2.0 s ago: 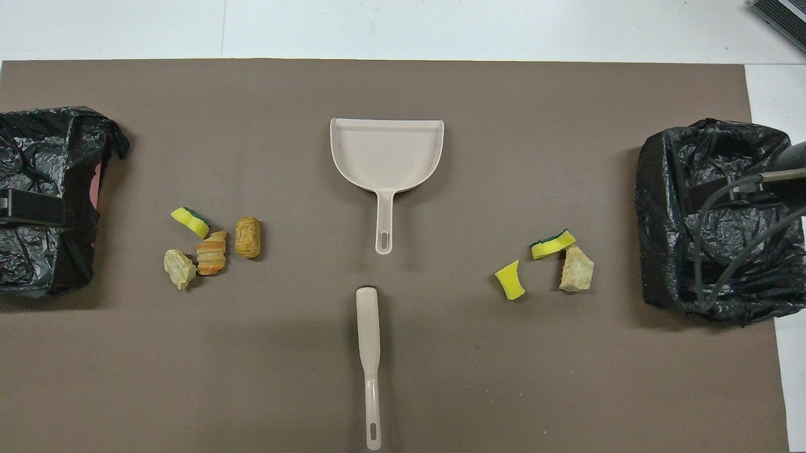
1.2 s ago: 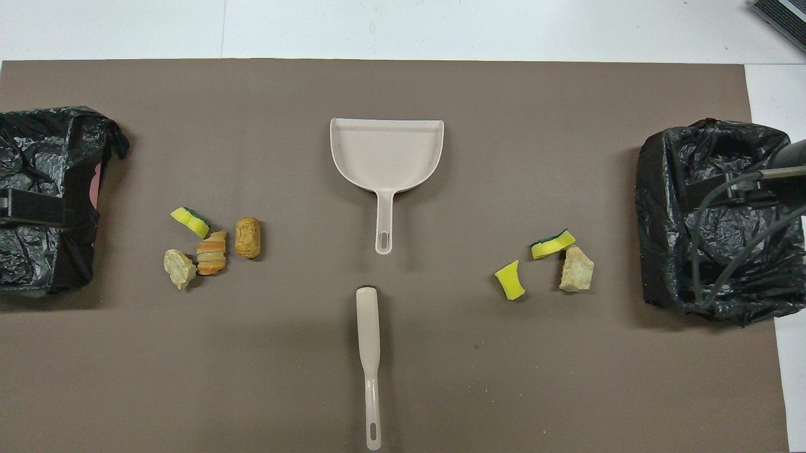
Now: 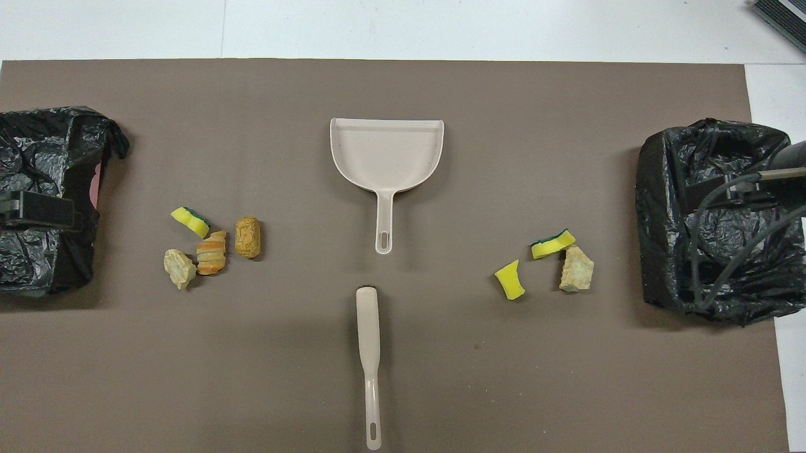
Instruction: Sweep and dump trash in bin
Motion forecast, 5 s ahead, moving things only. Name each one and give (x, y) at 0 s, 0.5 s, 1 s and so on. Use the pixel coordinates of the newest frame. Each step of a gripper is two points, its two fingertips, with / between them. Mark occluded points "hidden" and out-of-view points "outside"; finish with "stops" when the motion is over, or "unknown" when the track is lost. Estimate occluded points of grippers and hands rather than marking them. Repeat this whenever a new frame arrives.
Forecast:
beige hand brush: (369, 362) (369, 362) (369, 362) (369, 362) (369, 362) (369, 362) (367, 360) (348, 350) (239, 313) (168, 273) (119, 255)
robot's left gripper: (75, 221)/outside (176, 245)/(109, 246) (282, 281)/(222, 281) (347, 335)/(293, 334) (388, 389)/(339, 386) (387, 397)/(344, 394) (371, 390)/(358, 389) (332, 371)/(318, 370) (235, 341)/(220, 341) (136, 280)/(120, 282) (104, 275)/(89, 278)
robot's right gripper: (748, 204)/(682, 207) (746, 205)/(681, 208) (732, 211)/(668, 214) (673, 210)/(611, 214) (561, 193)/(507, 194) (509, 184)/(459, 182) (471, 182)/(422, 181) (440, 194)/(392, 193) (416, 207)/(372, 208) (406, 216)/(374, 216) (395, 222)/(380, 223)

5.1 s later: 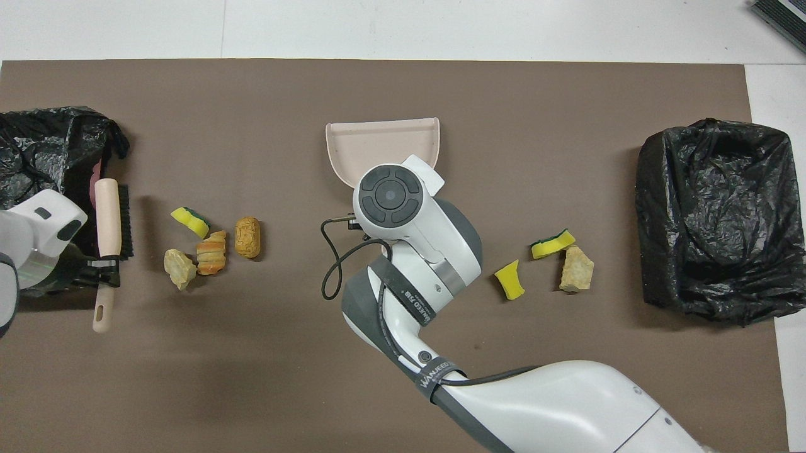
beige dustpan: (384, 171) (382, 175) (381, 179) (390, 202) (385, 230) (373, 240) (370, 239) (370, 239) (370, 239) (370, 239) (383, 230)
beige hand brush: (107, 250) (143, 259) (180, 268) (151, 256) (181, 271) (289, 292) (311, 293) (306, 293) (314, 305) (322, 317) (305, 317)
yellow-green sponge piece: (190, 221) (205, 223) (220, 224) (224, 224) (224, 224) (311, 244) (340, 243) (340, 237) (341, 234) (343, 232) (356, 222)
brown bread roll: (248, 237) (253, 235) (258, 233) (259, 233) (259, 233) (334, 235) (367, 233) (370, 230) (371, 229) (372, 228) (385, 219)
orange striped croissant piece: (212, 253) (227, 255) (242, 257) (246, 258) (246, 258) (341, 270) (372, 268) (372, 266) (374, 265) (375, 265) (386, 256)
pale pastry piece: (179, 268) (199, 271) (219, 275) (224, 276) (224, 276) (303, 296) (323, 295) (326, 286) (335, 279) (345, 273) (356, 263)
robot's left gripper: (116, 281)/(102, 284) (168, 299)/(154, 301) (175, 287)/(161, 289) (155, 292)/(142, 293) (209, 306)/(196, 306) (299, 324)/(287, 324) (338, 318)/(326, 319) (274, 321)/(262, 326) (307, 368)/(294, 372) (334, 350)/(321, 352) (317, 351)/(304, 353)
robot's right gripper: (395, 222)/(380, 223) (401, 218)/(386, 223) (445, 220)/(434, 233) (452, 227)/(448, 243) (438, 226)/(439, 241) (435, 223)/(436, 238) stops

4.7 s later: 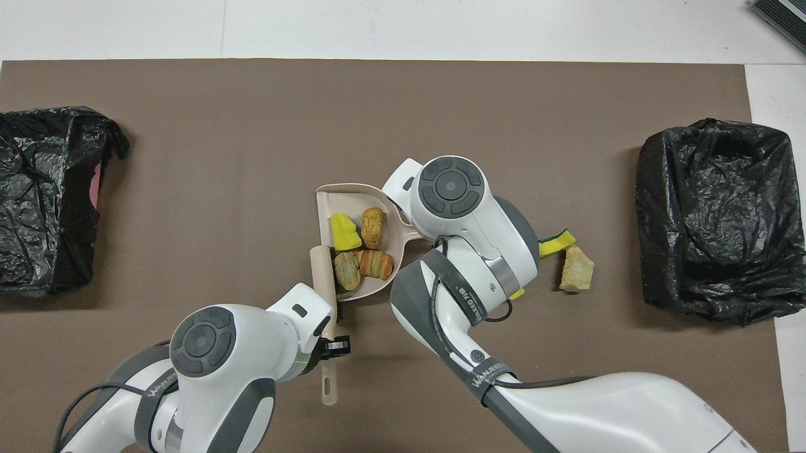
beige dustpan: (370, 239) (389, 226) (451, 213) (553, 200) (690, 193) (780, 209) (798, 217) (799, 219) (801, 205) (765, 193) (651, 170)
beige hand brush: (325, 321) (294, 315) (313, 337) (348, 367) stops
yellow-green sponge piece: (344, 232) (361, 218) (422, 204) (523, 189) (655, 180) (745, 195) (755, 205) (714, 206) (710, 206) hidden hidden
brown bread roll: (373, 228) (390, 214) (452, 200) (553, 187) (686, 180) (781, 194) (784, 204) (745, 206) (743, 212) hidden hidden
orange striped croissant piece: (375, 264) (392, 251) (454, 241) (555, 231) (682, 227) (775, 241) (787, 247) (728, 249) (724, 249) (724, 249) hidden
pale pastry piece: (348, 271) (361, 259) (420, 249) (519, 239) (645, 232) (736, 245) (751, 253) (703, 275) (712, 280) (718, 282) hidden
robot's left gripper: (335, 349)/(322, 351) (304, 344)/(291, 346) (319, 359)/(305, 361) (362, 404)/(349, 407) (360, 407)/(347, 408) (357, 400)/(341, 402) (339, 345)/(290, 359) (256, 296)/(203, 305) (164, 289)/(106, 286) (112, 260)/(47, 260) (93, 218)/(23, 216)
robot's right gripper: (434, 220)/(435, 235) (446, 210)/(447, 225) (519, 192)/(522, 209) (635, 175)/(640, 192) (777, 182)/(779, 201) outside outside outside outside outside (725, 196)/(716, 214)

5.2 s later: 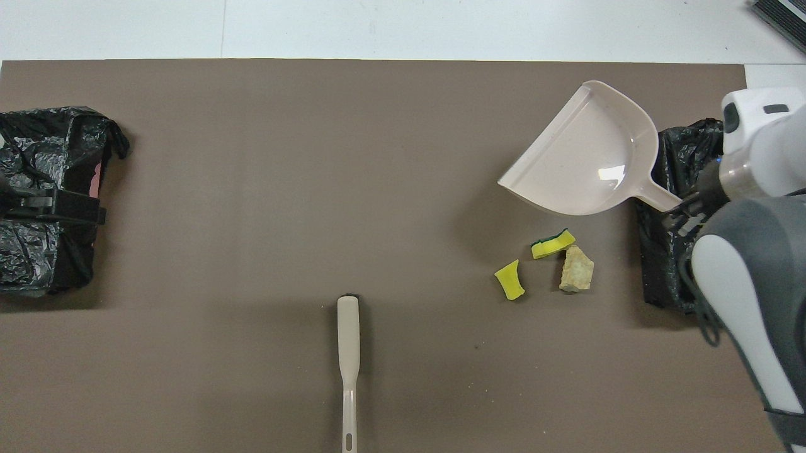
beige dustpan: (597, 159) (520, 160) (426, 176) (389, 180) stops
robot's left gripper: (98, 215)/(27, 214) (100, 222)/(28, 220) (81, 225)/(7, 226) (74, 235)/outside stops
robot's right gripper: (674, 203)/(661, 218) (530, 224)/(512, 227) (427, 230)/(411, 232) (406, 230)/(381, 231) (433, 232)/(383, 239) (487, 246)/(434, 259) (453, 295)/(400, 304) (401, 356)/(348, 358) (375, 382)/(330, 380) (362, 405)/(326, 406) (357, 405)/(344, 405)

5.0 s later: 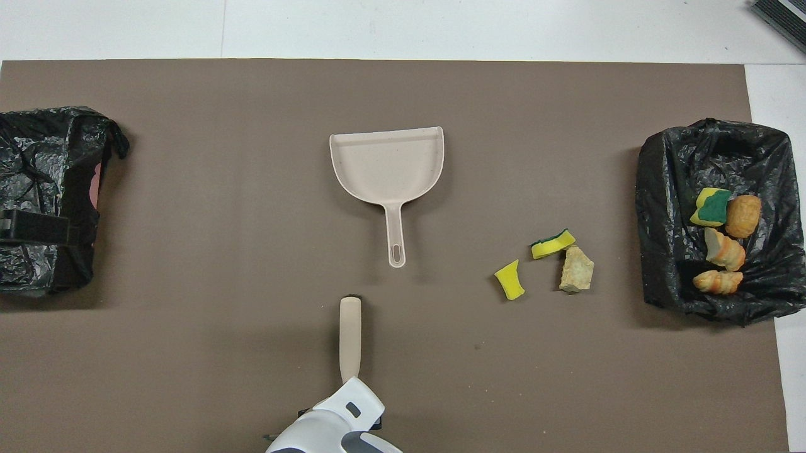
beige dustpan: (389, 180) (389, 180) (389, 180) (389, 180) (389, 180) (389, 180) (389, 180) (386, 181) (380, 179) (375, 175) (373, 174)
beige hand brush: (350, 374) (386, 387) (435, 380) (516, 332) (588, 295) (619, 314) (605, 322) (579, 315) (556, 313) (539, 314) (528, 317)
yellow sponge piece: (510, 279) (510, 279) (510, 279) (510, 279) (510, 279) (510, 279) (510, 279) (510, 279) (504, 279) (492, 279) (481, 279)
yellow-green sponge strip: (553, 244) (553, 244) (553, 244) (553, 244) (553, 244) (553, 244) (553, 244) (528, 240) (509, 239) (496, 238) (490, 238)
pale croissant chunk: (577, 271) (577, 271) (577, 271) hidden (577, 271) (577, 271) (577, 271) (552, 266) (531, 264) (515, 264) (504, 266)
robot's left gripper: (69, 236)/outside (69, 236)/outside (92, 234)/(17, 231) (290, 202)/(228, 210) (382, 191)/(331, 205) (416, 227)/(369, 237) (424, 237)/(379, 242) (401, 243)/(384, 244) (374, 238)/(370, 238) (355, 234)/(349, 234) (373, 235)/(334, 230)
robot's right gripper: (355, 405)/(342, 405) (379, 424)/(365, 423) (445, 425)/(429, 423) (536, 349)/(520, 349) (592, 321)/(577, 320) (622, 347)/(607, 345) (607, 353)/(594, 352) (582, 346)/(569, 345) (556, 344)/(543, 343) (537, 345)/(524, 343) (533, 345)/(520, 343)

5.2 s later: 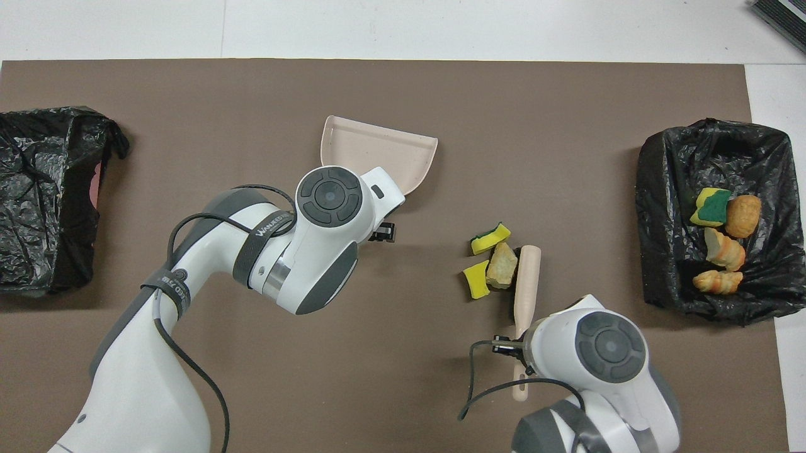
beige dustpan: (373, 174) (375, 175) (313, 170) (282, 204) (304, 247) (304, 250) (306, 260) (306, 264) (306, 268) (304, 278) (303, 280)
beige hand brush: (524, 318) (505, 320) (496, 324) (471, 329) (443, 316) (412, 298) (383, 280) (414, 269) (486, 258) (515, 254) (470, 263)
yellow sponge piece: (477, 279) (461, 279) (453, 279) (431, 280) (406, 282) (381, 282) (370, 283) (376, 278) (383, 279) stops
yellow-green sponge strip: (490, 238) (488, 237) (484, 238) (483, 238) (480, 238) (480, 238) (480, 238) (480, 238) (482, 233) (491, 219) (443, 228)
pale croissant chunk: (501, 267) (485, 269) (477, 270) (455, 272) (425, 266) (387, 254) (357, 244) (350, 246) (349, 250) (346, 260) (345, 264)
robot's left gripper: (376, 234)/(331, 228) (360, 232)/(345, 228) (280, 219)/(267, 210) (215, 240)/(208, 226) (234, 277)/(229, 261) (234, 276)/(230, 260) (234, 282)/(232, 266) (233, 284)/(231, 268) (231, 285)/(229, 269) (224, 292)/(224, 276) (224, 295)/(223, 278)
robot's right gripper: (526, 349)/(513, 347) (503, 352)/(491, 350) (501, 351)/(488, 348) (472, 360)/(459, 357) (444, 348)/(431, 346) (425, 329)/(412, 330) (378, 309)/(365, 310) (422, 309)/(408, 308) (508, 285)/(494, 285) (536, 283)/(523, 283) (484, 291)/(471, 293)

